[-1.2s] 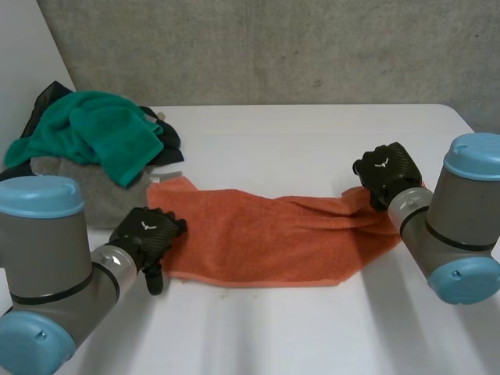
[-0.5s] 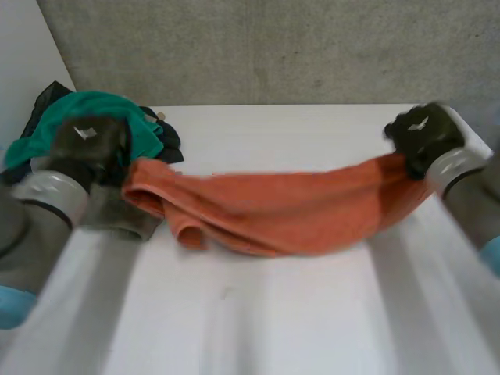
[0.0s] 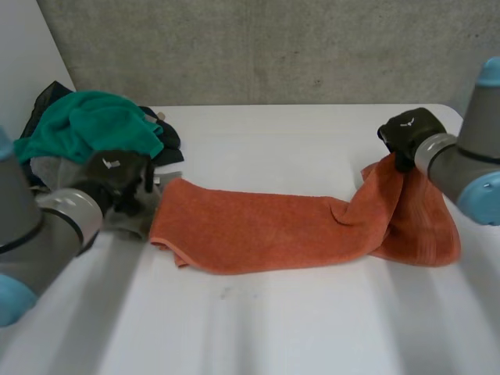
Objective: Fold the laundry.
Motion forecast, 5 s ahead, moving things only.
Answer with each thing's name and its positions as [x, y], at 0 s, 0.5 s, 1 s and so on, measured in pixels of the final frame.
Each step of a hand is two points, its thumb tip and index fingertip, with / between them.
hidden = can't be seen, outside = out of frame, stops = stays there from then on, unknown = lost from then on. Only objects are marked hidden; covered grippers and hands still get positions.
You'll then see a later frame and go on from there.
orange towel: [305, 227] [306, 225] [304, 223] [299, 222] [289, 209] [260, 167] [271, 183] [282, 199] [278, 198] [293, 181] [297, 138]
left robot hand: [133, 211]/[149, 187] [155, 249]/[170, 211] [158, 224]/[166, 209] [152, 207]/[161, 191] [143, 180]/[151, 165] [125, 106]/[132, 92] [132, 157]/[139, 142] [139, 208]/[146, 191] [134, 204]/[141, 188] [119, 178]/[127, 161] [112, 95]/[120, 80]
right robot hand: [402, 168]/[389, 148] [416, 174]/[405, 136] [425, 223]/[407, 167] [397, 267]/[373, 226] [374, 214]/[354, 182] [390, 129]/[375, 104] [399, 181]/[384, 147] [409, 233]/[392, 190] [423, 244]/[403, 211] [473, 174]/[459, 153] [487, 91]/[479, 72]

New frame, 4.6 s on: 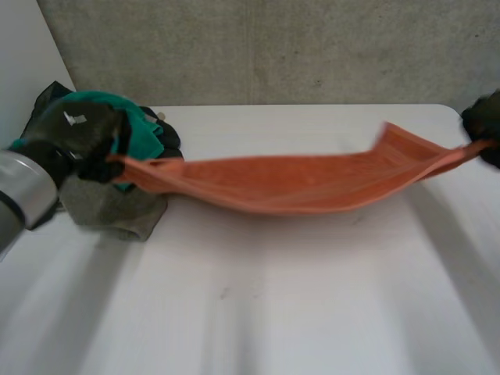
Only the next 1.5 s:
orange towel: [297, 177] [297, 129] [280, 107] [286, 157]
left robot hand: [116, 172]/[123, 155] [111, 76]/[119, 61] [113, 91]/[121, 75] [131, 190]/[140, 169]
right robot hand: [486, 158]/[473, 139] [487, 74]/[480, 55] [471, 92]/[464, 74] [463, 180]/[452, 162]

